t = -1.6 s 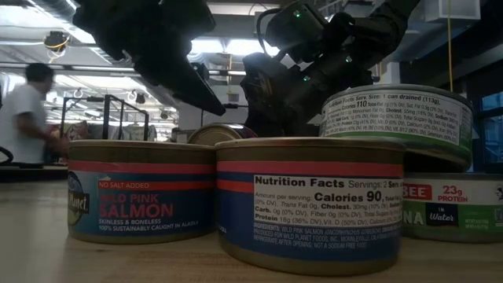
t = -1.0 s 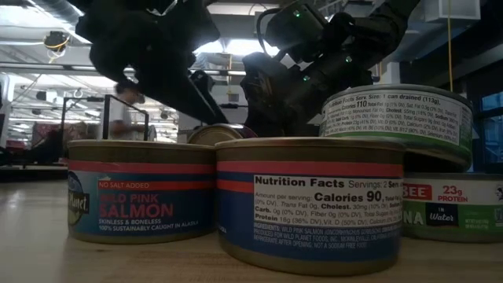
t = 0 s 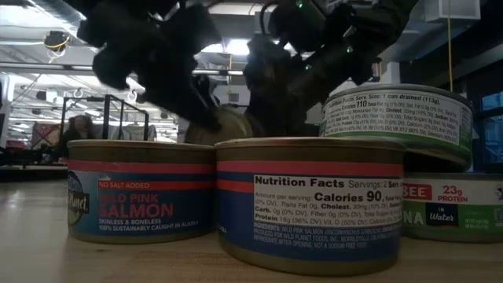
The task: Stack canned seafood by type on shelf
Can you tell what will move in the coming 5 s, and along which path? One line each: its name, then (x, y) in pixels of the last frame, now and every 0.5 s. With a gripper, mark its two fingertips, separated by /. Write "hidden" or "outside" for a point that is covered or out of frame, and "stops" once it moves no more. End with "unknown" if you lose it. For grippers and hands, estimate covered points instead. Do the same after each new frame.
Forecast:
small red-labeled can: (219, 134) (191, 134) (162, 133) (145, 136) (145, 143) hidden hidden hidden hidden hidden hidden
robot's left gripper: (229, 129)/(219, 128) (191, 87)/(186, 96) (150, 109)/(144, 122) (154, 122)/(151, 135) (153, 131)/(150, 148) (154, 142)/(157, 156) (172, 127)/(179, 137) (189, 114)/(206, 105) (143, 140)/(164, 131) (135, 169)/(154, 161) (138, 178)/(153, 171)
robot's right gripper: (229, 144)/(229, 144) (263, 89)/(263, 89) (268, 72)/(268, 72) (267, 70)/(267, 71) (266, 70)/(266, 70) (266, 70)/(266, 70) (267, 71)/(267, 71) (266, 73)/(267, 73) (261, 80)/(268, 91) (246, 118)/(255, 127) (240, 119)/(249, 128)

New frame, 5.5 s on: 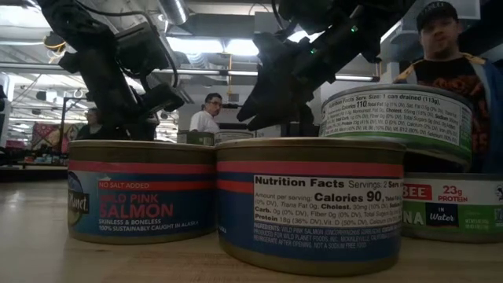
small red-labeled can: hidden hidden hidden (233, 118) (241, 93) (251, 60) (263, 104) (263, 133) (260, 136) stops
robot's left gripper: (147, 174)/(152, 172) (158, 170)/(158, 170) (183, 153)/(183, 153) (203, 131)/(203, 131) (234, 86)/(234, 86) (233, 64)/(233, 64) (247, 105)/(247, 105) (246, 130)/(246, 130) (243, 133)/(243, 133) stops
robot's right gripper: (240, 118)/(249, 128) (240, 118)/(250, 129) (240, 118)/(250, 129) (243, 87)/(250, 104) (285, 41)/(288, 57) (297, 47)/(300, 60) (297, 47)/(300, 60) (296, 51)/(300, 62) stops

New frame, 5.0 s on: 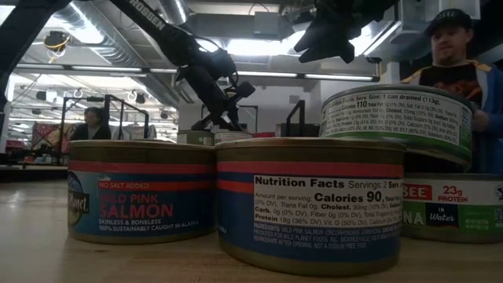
robot's left gripper: (243, 135)/(243, 135) (245, 133)/(245, 133) (243, 135)/(247, 132) (244, 118)/(248, 114) (254, 67)/(256, 63) (285, 29)/(285, 24) outside (309, 27)/(291, 21) (320, 37)/(295, 37) (318, 35)/(290, 35) (319, 41)/(294, 40)
robot's right gripper: (296, 52)/(300, 62) (296, 52)/(300, 62) (296, 52)/(300, 62) (300, 56)/(304, 66) (323, 71)/(325, 80) (369, 62)/(361, 73) (369, 58)/(364, 71) (369, 58)/(364, 71) (411, 36)/(395, 59) (452, 12)/(423, 36) (449, 14)/(420, 36)

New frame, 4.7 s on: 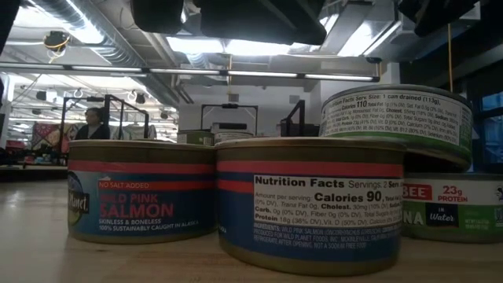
green and white tuna can: (397, 128) (397, 128) (397, 128) (402, 130) (393, 139) (387, 144) (392, 138) (397, 132) (402, 127) stops
green and white tuna can: (451, 207) (451, 207) (451, 207) (451, 207) (436, 205) (424, 203) stops
robot's left gripper: (318, 36)/(291, 36) (319, 40)/(294, 40) (344, 38)/(315, 41) (354, 112)/(327, 124) (342, 124)/(337, 126) (341, 123)/(341, 123) (366, 94)/(366, 94) (376, 80)/(376, 80) stops
robot's right gripper: (449, 14)/(420, 36) (449, 14)/(420, 36) outside/(425, 29) outside/(447, 71) (496, 77)/(445, 90) outside/(484, 100) outside/(447, 101) outside/(467, 105) outside outside outside

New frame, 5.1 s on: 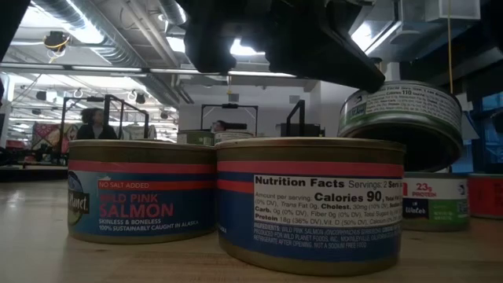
green and white tuna can: (423, 201) (421, 201) (419, 201) (419, 200) (419, 200) (419, 200) (417, 200) (413, 199) stops
robot's right gripper: outside outside outside outside outside outside/(439, 105) (486, 121)/(420, 105) (456, 132)/(404, 105) (427, 129)/(389, 97) (430, 132)/(388, 96) (434, 137)/(386, 96)

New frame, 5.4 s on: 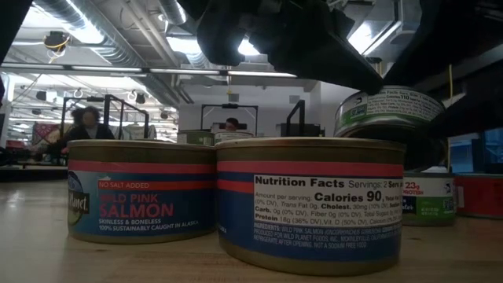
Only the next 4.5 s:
green and white tuna can: (391, 129) (390, 129) (389, 128) (385, 127) (377, 125) (357, 114) (309, 88) (264, 89) (243, 106) (237, 113)
green and white tuna can: (411, 199) (411, 199) (411, 199) (410, 198) (405, 198) (400, 197) stops
robot's left gripper: (376, 83)/(376, 83) (376, 83)/(376, 83) (376, 83)/(376, 83) (376, 83)/(376, 83) (375, 84)/(375, 84) (365, 15)/(362, 17) outside (214, 38)/(214, 38) (209, 66)/(209, 66) (225, 90)/(225, 90)
robot's right gripper: (421, 135)/(380, 94) (414, 136)/(376, 94) (408, 143)/(372, 100) (404, 147)/(372, 107) (396, 138)/(380, 119) (385, 117)/(373, 98) (322, 77)/(317, 60) (267, 96)/(265, 83) (244, 106)/(243, 96) (241, 116)/(240, 107)

